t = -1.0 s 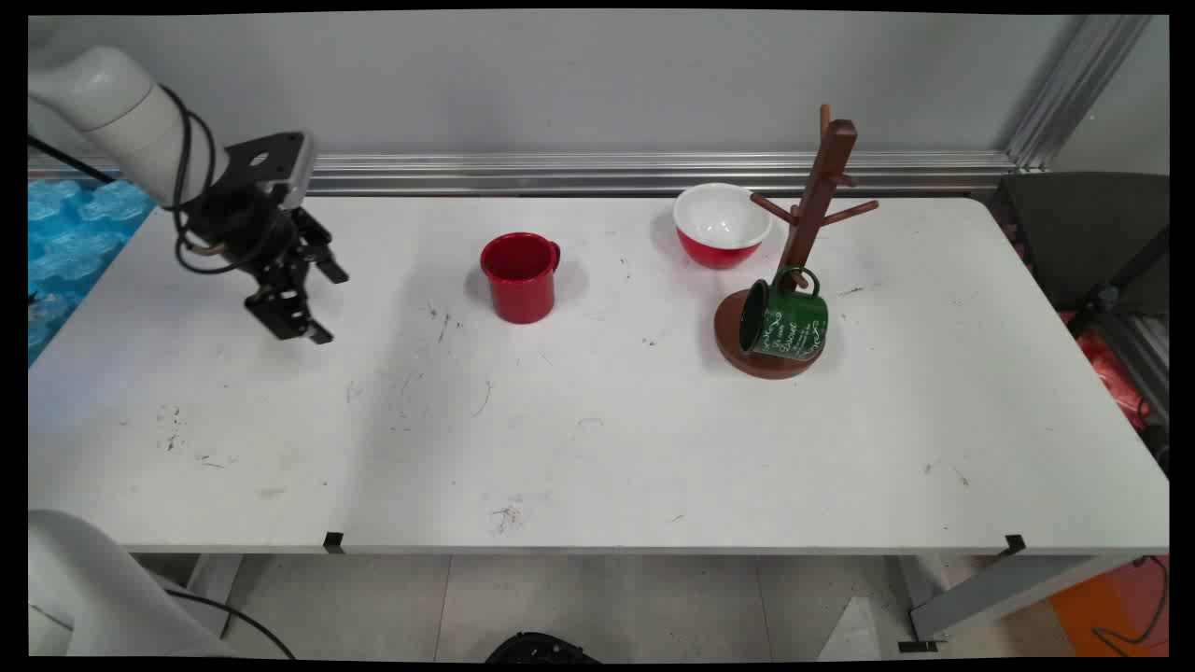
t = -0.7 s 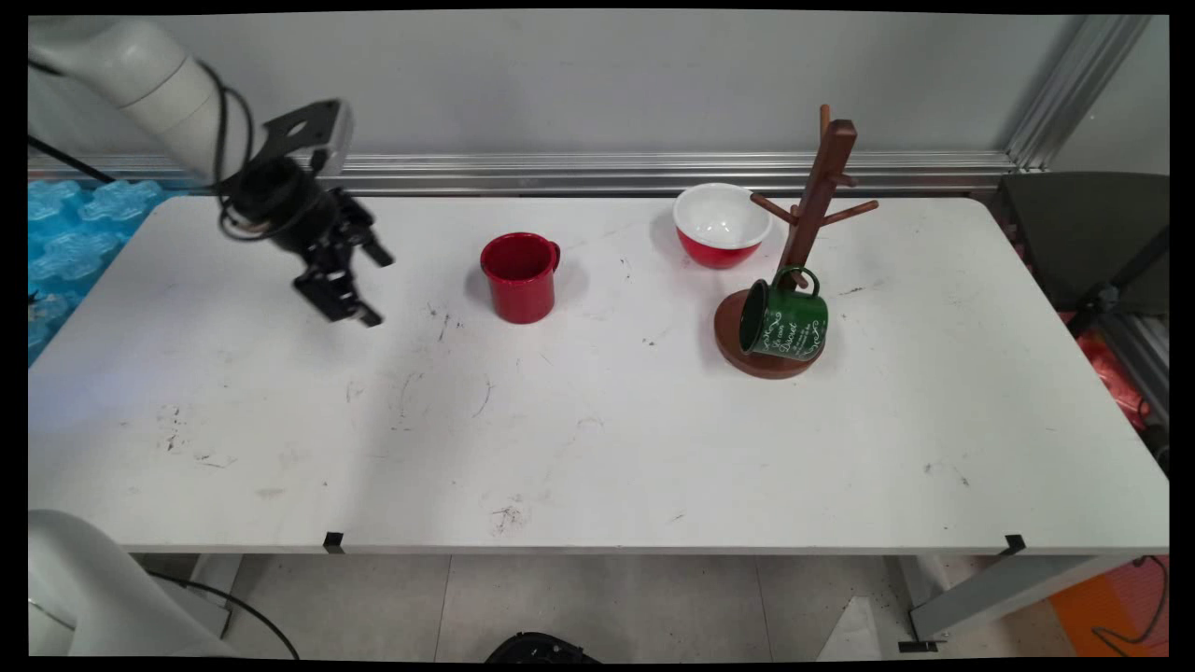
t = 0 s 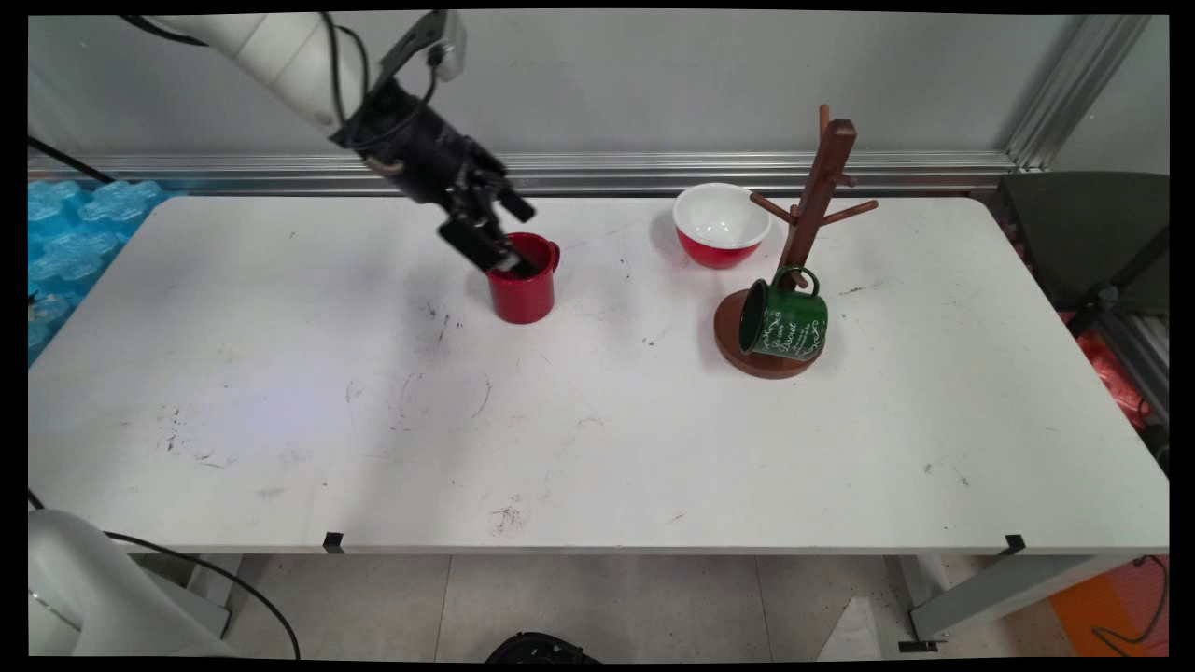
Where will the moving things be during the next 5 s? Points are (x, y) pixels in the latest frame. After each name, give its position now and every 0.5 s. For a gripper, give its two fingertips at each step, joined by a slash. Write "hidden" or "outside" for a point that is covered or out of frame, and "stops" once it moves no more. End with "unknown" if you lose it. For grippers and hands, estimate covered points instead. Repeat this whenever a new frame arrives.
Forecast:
black robot gripper: (527, 273)/(530, 215) (603, 279)/(597, 226) (652, 298)/(641, 246) (683, 321)/(670, 270) (706, 334)/(690, 283) (727, 341)/(709, 291) (747, 349)/(728, 299) (765, 349)/(748, 302) (772, 347)/(759, 310) (777, 342)/(768, 319) (777, 336)/(769, 319)

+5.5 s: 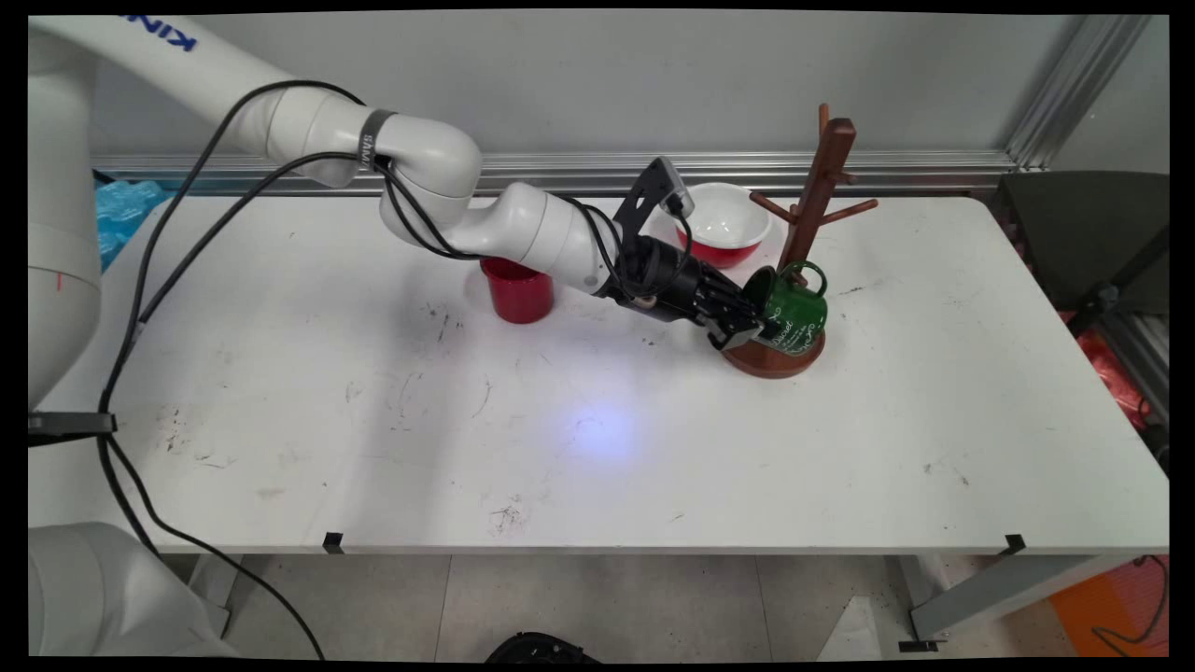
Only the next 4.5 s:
green patterned mug: (784, 310) (776, 308) (767, 305) (743, 299) (694, 294) (629, 309) (572, 318) (531, 320) (510, 334) (502, 343)
black robot gripper: (777, 330)/(771, 319) (768, 327)/(763, 315) (760, 324)/(756, 311) (737, 316)/(733, 303) (686, 309)/(684, 296) (620, 327)/(621, 312) (562, 338)/(565, 323) (520, 341)/(524, 327) (500, 355)/(503, 342) (493, 366)/(497, 353)

